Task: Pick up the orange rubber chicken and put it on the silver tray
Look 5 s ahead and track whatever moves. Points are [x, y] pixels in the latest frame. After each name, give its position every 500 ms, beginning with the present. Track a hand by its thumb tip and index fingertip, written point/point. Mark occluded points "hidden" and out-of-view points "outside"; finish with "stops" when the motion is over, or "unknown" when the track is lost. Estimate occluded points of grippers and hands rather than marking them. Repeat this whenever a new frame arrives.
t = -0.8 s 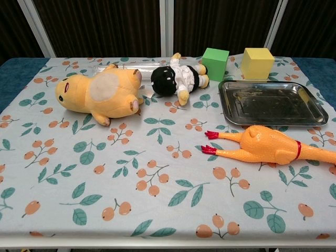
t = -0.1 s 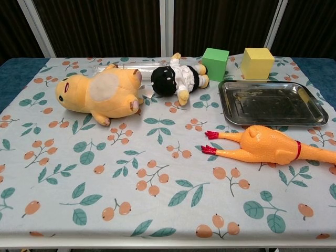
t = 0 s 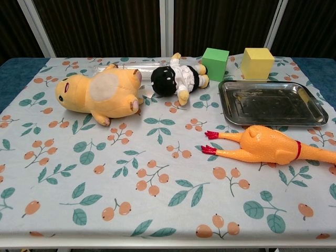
orange rubber chicken: [274, 146] [274, 146] [270, 148] [264, 109] [209, 51] [152, 35] [129, 39] [121, 46] [119, 44] [115, 40] [120, 40]
left robot hand: outside outside outside outside outside [55, 17]/[102, 3] [77, 37]/[111, 19] [89, 51]/[109, 30] [97, 57]/[107, 35] [96, 56]/[100, 34] [92, 52]/[105, 31]
right robot hand: outside [323, 166]/[310, 142] [309, 162]/[303, 147] [311, 111]/[301, 97] [260, 36]/[253, 21] [200, 13]/[197, 2] [174, 14]/[171, 4] [164, 16]/[159, 6] [161, 20]/[156, 8] [157, 23]/[152, 11] [162, 25]/[153, 14]

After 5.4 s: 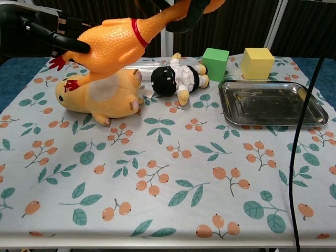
orange rubber chicken: [124, 40] [124, 48] [119, 46] [115, 46] [122, 44] [162, 42] [237, 43] [273, 59] [274, 77] [272, 91] [274, 98]
left robot hand: [90, 49]/[109, 29] [95, 53]/[115, 31] [100, 59]/[107, 38] [99, 58]/[99, 37] [85, 51]/[96, 29] [56, 44]/[81, 16] [36, 45]/[57, 14] [35, 49]/[54, 22] [36, 53]/[56, 26] [36, 55]/[57, 29] [33, 56]/[56, 29]
right robot hand: [166, 27]/[155, 17] [160, 29]/[149, 19] [154, 26]/[145, 15] [152, 32]/[141, 23] [159, 29]/[149, 18] [201, 25]/[195, 13] [281, 37]/[277, 25] [315, 61]/[311, 50] [312, 82]/[309, 72] [308, 100]/[301, 81] [311, 110]/[299, 78]

